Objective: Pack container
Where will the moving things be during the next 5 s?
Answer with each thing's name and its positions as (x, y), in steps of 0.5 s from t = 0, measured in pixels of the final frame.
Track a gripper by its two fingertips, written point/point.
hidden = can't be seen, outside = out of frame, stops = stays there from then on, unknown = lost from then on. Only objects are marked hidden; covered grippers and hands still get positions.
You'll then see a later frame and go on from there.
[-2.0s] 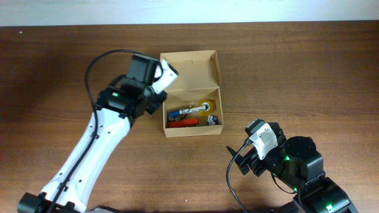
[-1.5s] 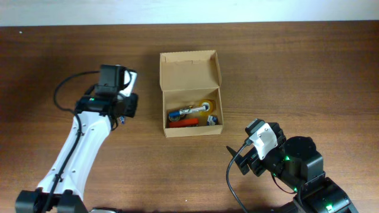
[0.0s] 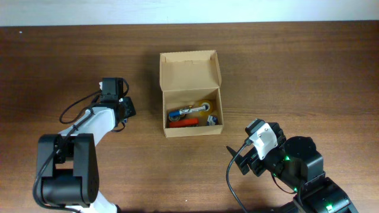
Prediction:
blue pen: (120, 106) (151, 101) (194, 93) hidden hidden hidden hidden (189, 102) stops
robot's left gripper: (122, 112)/(122, 112) (135, 90)/(136, 90) (190, 92)/(190, 92) (190, 103)/(190, 104) (188, 105)/(188, 107) (186, 101)/(188, 114) (183, 82)/(192, 94) (158, 98)/(172, 106) (145, 98)/(159, 101) (132, 90)/(144, 89) (133, 61)/(145, 59)
robot's right gripper: (228, 147)/(253, 124) (228, 147)/(253, 124) (228, 147)/(253, 124) (228, 147)/(253, 124) (228, 147)/(253, 124) (228, 147)/(253, 124) (228, 147)/(253, 124) (228, 147)/(253, 124) (228, 147)/(253, 124) (223, 131)/(250, 112) (236, 92)/(259, 86)

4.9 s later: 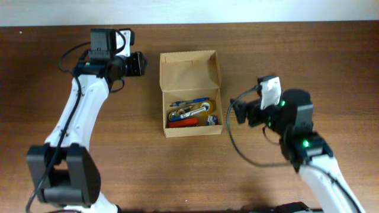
cardboard box with hinged lid: (191, 93) (191, 93) (191, 93) (191, 93) (191, 93) (192, 90) (192, 93) (191, 105) (191, 113) stops
robot's left gripper: (133, 63)/(146, 62) (139, 68)/(149, 63) (149, 72)/(157, 68) (160, 66)/(160, 66) (163, 63)/(163, 63) (168, 57)/(168, 57) (170, 49)/(170, 49) (169, 53)/(169, 53) (164, 86)/(164, 86) (162, 94)/(162, 94) (171, 117)/(171, 117)
robot's right gripper: (233, 100)/(257, 92) (235, 73)/(248, 72) (228, 78)/(230, 78) (226, 77)/(226, 77) (219, 74)/(219, 74) (216, 71)/(216, 71) (215, 66)/(215, 66) (215, 67)/(215, 67) (218, 94)/(218, 94) (225, 105)/(225, 105) (217, 120)/(217, 120)

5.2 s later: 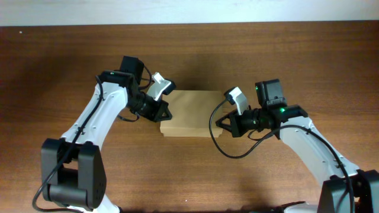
robot's left gripper: (171, 118)/(171, 118) (171, 119)/(171, 119) (162, 117)/(162, 117) (144, 136)/(144, 136) (136, 168)/(136, 168) (122, 170)/(151, 182) (121, 171)/(152, 184) (112, 143)/(146, 156) (111, 147)/(142, 152) (115, 152)/(144, 157) (115, 152)/(144, 157)
robot's right gripper: (217, 124)/(217, 124) (217, 126)/(217, 126) (227, 126)/(227, 126) (254, 160)/(254, 160) (272, 198)/(272, 198) outside/(286, 204) stops

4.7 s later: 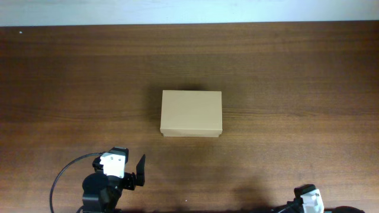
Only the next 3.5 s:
robot's right gripper: outside/(286, 204) outside/(286, 204) (257, 198)/(284, 185) (237, 166)/(262, 150) (231, 165)/(254, 151) stops

